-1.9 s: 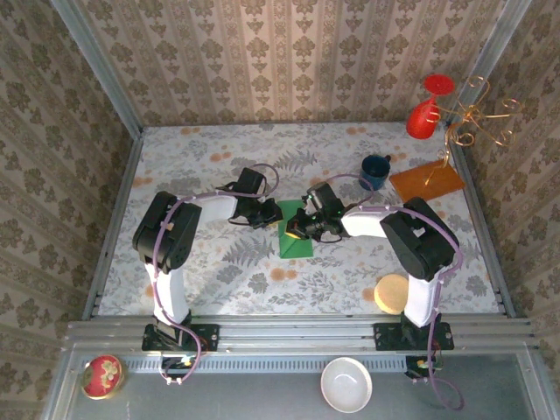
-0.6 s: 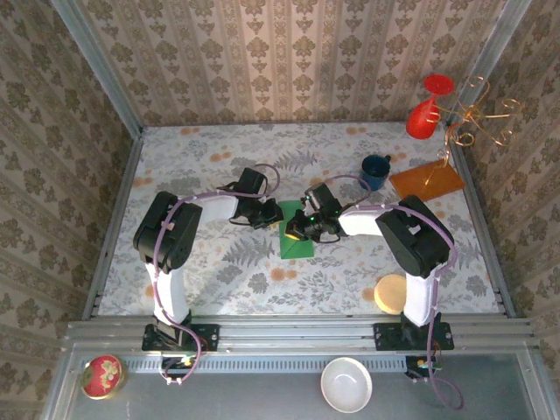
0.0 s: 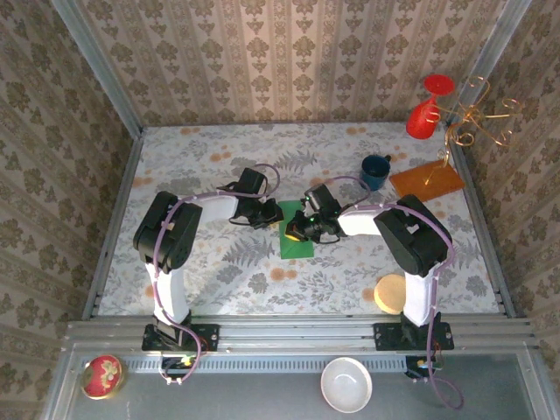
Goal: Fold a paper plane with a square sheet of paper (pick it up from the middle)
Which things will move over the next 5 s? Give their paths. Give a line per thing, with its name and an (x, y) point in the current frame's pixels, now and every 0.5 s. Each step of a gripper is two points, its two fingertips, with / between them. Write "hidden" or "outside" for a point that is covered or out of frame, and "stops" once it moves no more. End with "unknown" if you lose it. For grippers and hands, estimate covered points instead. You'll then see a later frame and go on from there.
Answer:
robot's left gripper: (279, 222)/(282, 220) (279, 222)/(282, 220) (279, 222)/(282, 220) (279, 222)/(282, 220) (279, 222)/(282, 220) (279, 222)/(282, 220) (279, 222)/(282, 220) (272, 216)/(277, 214) (278, 242)/(280, 241) (286, 248)/(287, 247) (286, 250)/(288, 249)

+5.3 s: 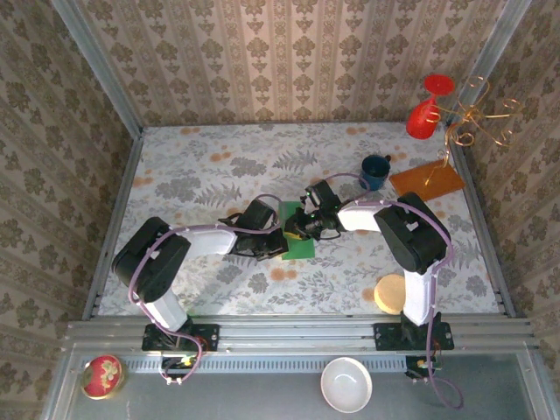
robot's right gripper: (286, 231)/(289, 233) (286, 232)/(289, 234) (287, 233)/(289, 234) (288, 233)/(289, 234) (295, 220)/(298, 221) (297, 238)/(298, 238) (297, 238)/(297, 238) (310, 227)/(311, 228) (297, 234)/(297, 234) (311, 221)/(311, 221) (299, 233)/(300, 233)

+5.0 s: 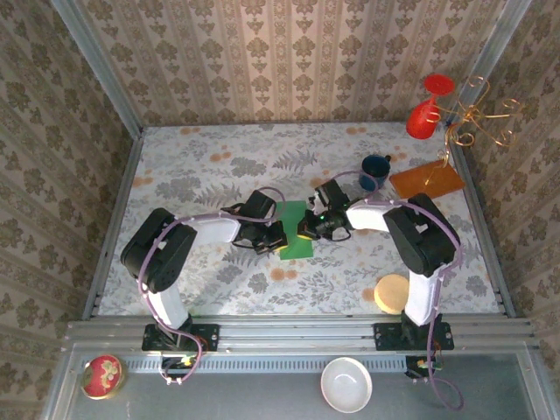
robot's left gripper: (285, 246)/(285, 245) (294, 237)/(295, 237) (295, 242)/(295, 242) (295, 244)/(295, 244) (285, 256)/(286, 256) (273, 257)/(273, 257) (285, 231)/(288, 231) (282, 230)/(285, 228) (281, 231)/(285, 230) (281, 230)/(285, 228) (272, 227)/(278, 224)
robot's right gripper: (299, 234)/(300, 234) (300, 233)/(301, 233) (300, 233)/(301, 234) (300, 233)/(301, 234) (300, 233)/(301, 234) (300, 233)/(301, 233) (300, 222)/(306, 225) (306, 226)/(312, 230) (302, 229)/(307, 233) (295, 231)/(299, 234) (294, 233)/(294, 233)

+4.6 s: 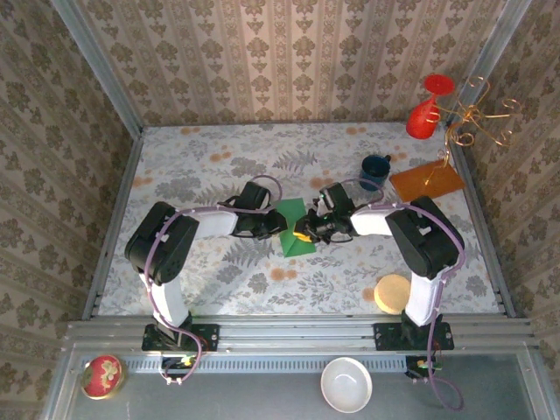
green folded paper: (294, 227) (293, 222) (283, 199) (278, 187) (282, 185) (278, 185) (271, 193) (265, 201) (272, 212) stops
robot's left gripper: (281, 230)/(285, 228) (264, 225)/(271, 220) (248, 215)/(264, 201) (270, 210)/(281, 200) (273, 199)/(277, 195) (274, 199)/(275, 198) (254, 203)/(255, 203) (246, 208)/(247, 208) (273, 224)/(282, 227) (258, 215)/(276, 211) (216, 230)/(240, 216)
robot's right gripper: (294, 232)/(298, 235) (294, 230)/(294, 231) (286, 204)/(287, 204) (280, 192)/(281, 192) (282, 190)/(283, 190) (288, 190)/(293, 195) (318, 192)/(328, 198) (333, 199)/(344, 206) (342, 205)/(352, 213) (317, 204)/(327, 211) (273, 226)/(281, 228)

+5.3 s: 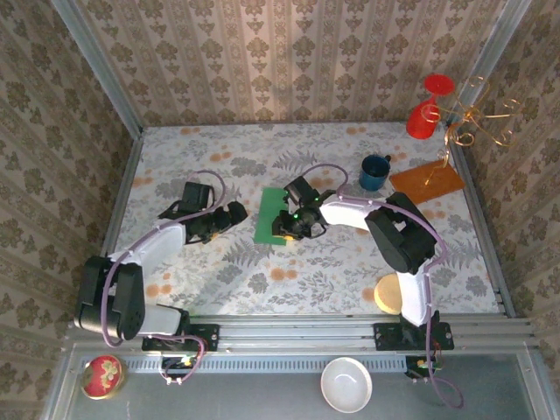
green folded paper: (274, 216) (280, 223) (284, 229) (282, 228) stops
robot's left gripper: (219, 230)/(243, 216) (240, 234)/(263, 223) (263, 241)/(278, 233) (265, 247)/(275, 242) (268, 247)/(277, 241) (271, 237)/(278, 232) (270, 235)/(275, 232) (270, 234)/(271, 233) stops
robot's right gripper: (275, 235)/(284, 236) (292, 239)/(301, 240) (294, 232)/(300, 234) (293, 232)/(298, 234) (293, 232)/(299, 234) (293, 232)/(299, 234) (293, 231)/(299, 233) (291, 225)/(300, 228) (294, 225)/(308, 222) (284, 249)/(297, 235) (277, 253)/(285, 239)

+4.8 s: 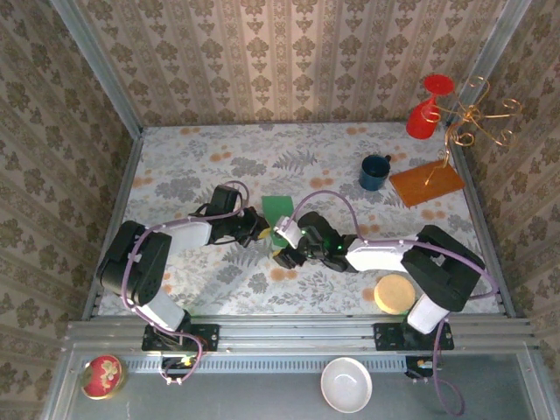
green folded paper: (281, 224) (281, 224) (280, 224) (280, 224) (279, 228) (277, 233) (277, 236) stops
robot's left gripper: (270, 230)/(270, 229) (270, 230)/(270, 230) (270, 230)/(270, 230) (270, 230)/(270, 230) (270, 230)/(270, 230) (251, 228)/(256, 221) (271, 222)/(276, 219) (273, 229)/(275, 228) stops
robot's right gripper: (276, 252)/(286, 236) (279, 247)/(286, 236) (279, 244)/(284, 235) (278, 240)/(282, 233) (278, 242)/(281, 236) (280, 245)/(281, 245) (273, 257)/(274, 256) (276, 257)/(277, 256) (284, 247)/(284, 247) (288, 248)/(288, 248) (288, 249)/(289, 249)

